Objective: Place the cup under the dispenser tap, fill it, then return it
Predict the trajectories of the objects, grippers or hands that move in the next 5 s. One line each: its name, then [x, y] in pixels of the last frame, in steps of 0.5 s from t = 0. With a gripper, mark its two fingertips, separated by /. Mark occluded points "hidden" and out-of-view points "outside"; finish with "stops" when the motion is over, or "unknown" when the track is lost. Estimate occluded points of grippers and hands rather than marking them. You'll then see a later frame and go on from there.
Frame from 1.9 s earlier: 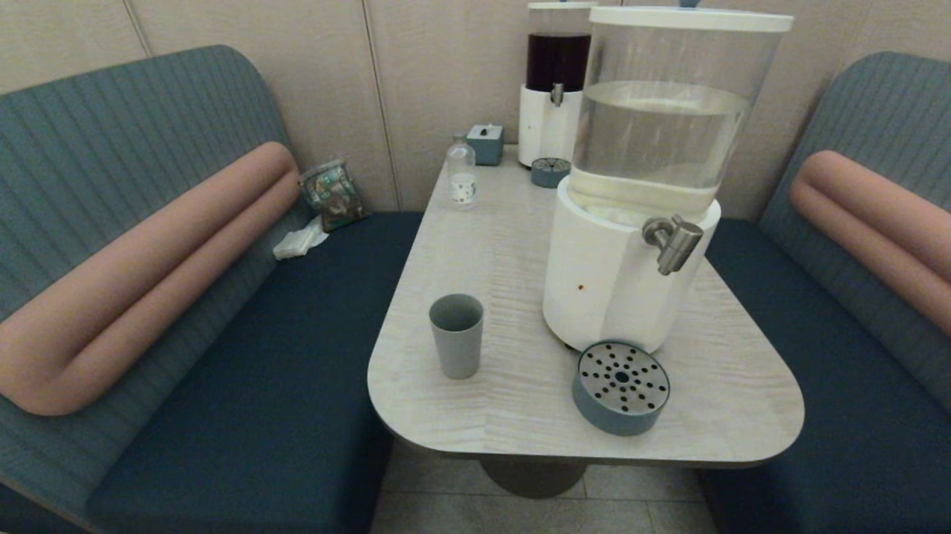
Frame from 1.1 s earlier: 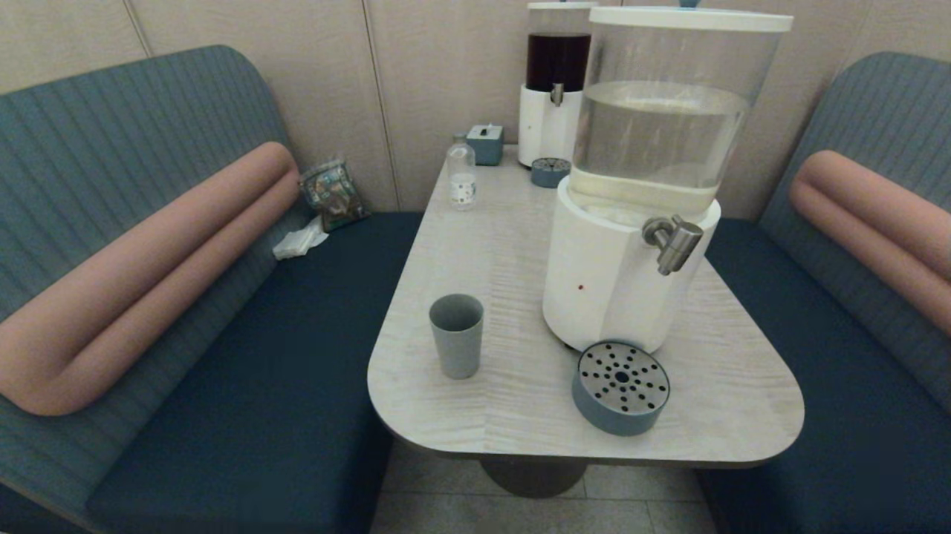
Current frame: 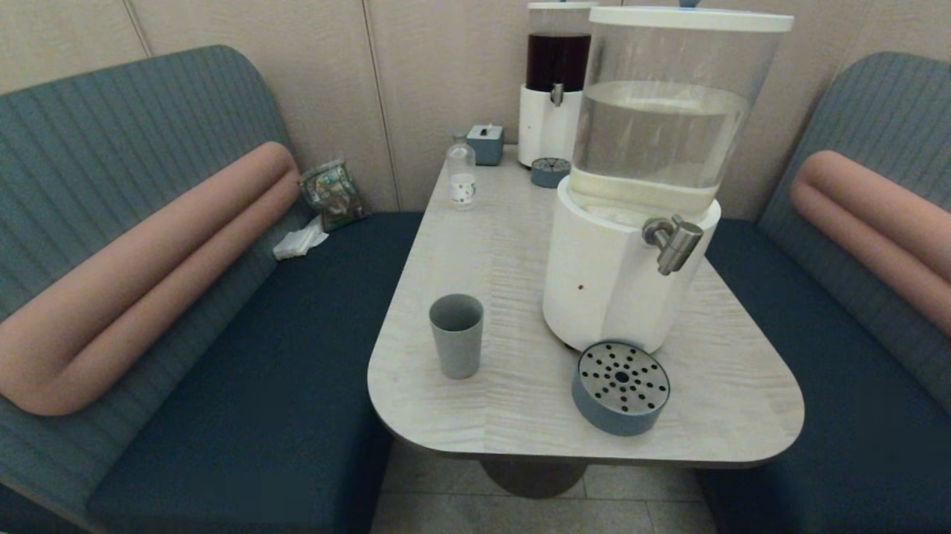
robot's left gripper: outside outside outside outside [177, 313]/[178, 313] [314, 352]/[315, 352] [371, 385]/[372, 386] [378, 384]/[379, 385] [370, 369]/[391, 379] [366, 368]/[410, 387] [377, 368]/[428, 394]

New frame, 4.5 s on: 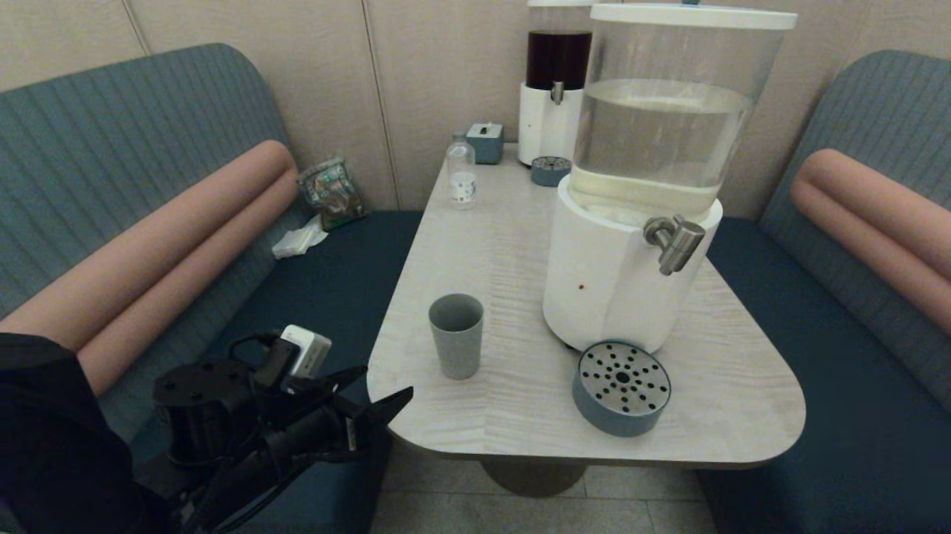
robot's left gripper: [367, 368]/[412, 388] [378, 367]/[429, 394] [390, 347]/[445, 376] [402, 345]/[456, 376] [415, 334]/[468, 365] [423, 321]/[475, 352] [428, 315]/[480, 347] stops

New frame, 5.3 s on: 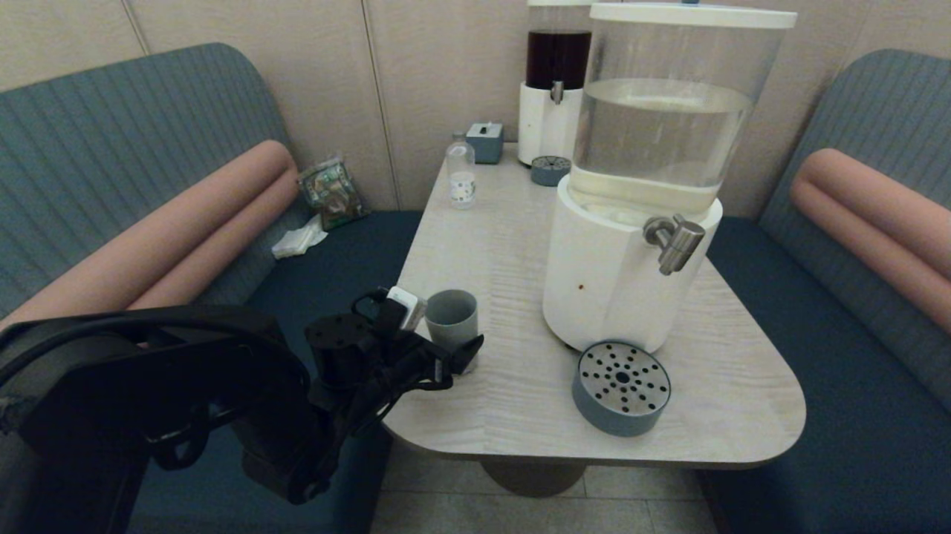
grey plastic cup: [453, 331] [450, 329] [448, 328] [447, 321] [461, 300] [500, 307] [538, 326] [573, 353] [594, 356] [614, 359] [633, 361]
robot's left gripper: [430, 307]/[483, 336] [430, 301]/[479, 327] [438, 308]/[471, 325] [436, 301]/[468, 318] [450, 274]/[487, 293] [491, 283]/[532, 306] [528, 299]/[571, 327] [564, 327]/[608, 360] [587, 329]/[631, 363] [607, 330]/[651, 365] [620, 331]/[662, 366]

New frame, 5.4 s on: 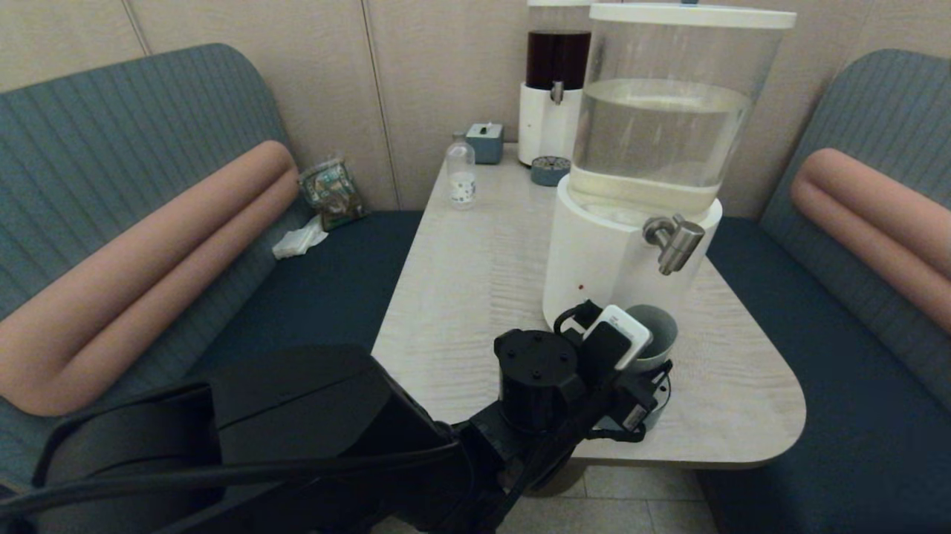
grey plastic cup: [639, 353] [636, 351] [637, 347] [636, 340] [635, 338] [633, 337] stops
robot's left gripper: [624, 323]/[666, 357] [622, 323]/[664, 355] [623, 318]/[663, 349] [622, 312]/[662, 342] [619, 311]/[659, 341] [619, 310]/[658, 339] [618, 304]/[658, 333] [621, 296]/[661, 325] [620, 300]/[660, 328] [611, 297]/[668, 337] [602, 292]/[667, 338]

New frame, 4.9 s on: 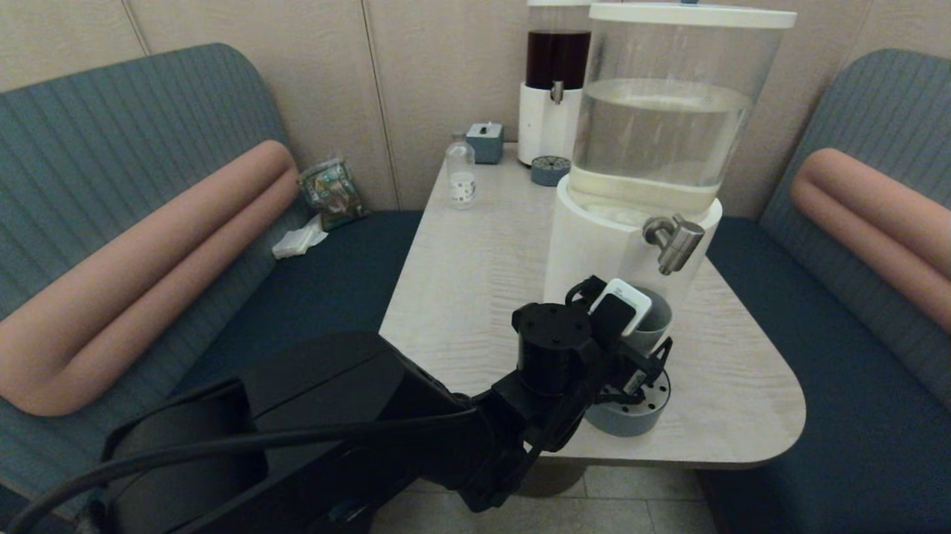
robot's left gripper: [604, 293]/[668, 337] [590, 289]/[661, 339] [565, 281]/[648, 338] [498, 256]/[595, 316] [377, 232]/[421, 251] [240, 234]/[242, 235] [52, 303]/[55, 303] outside outside outside outside

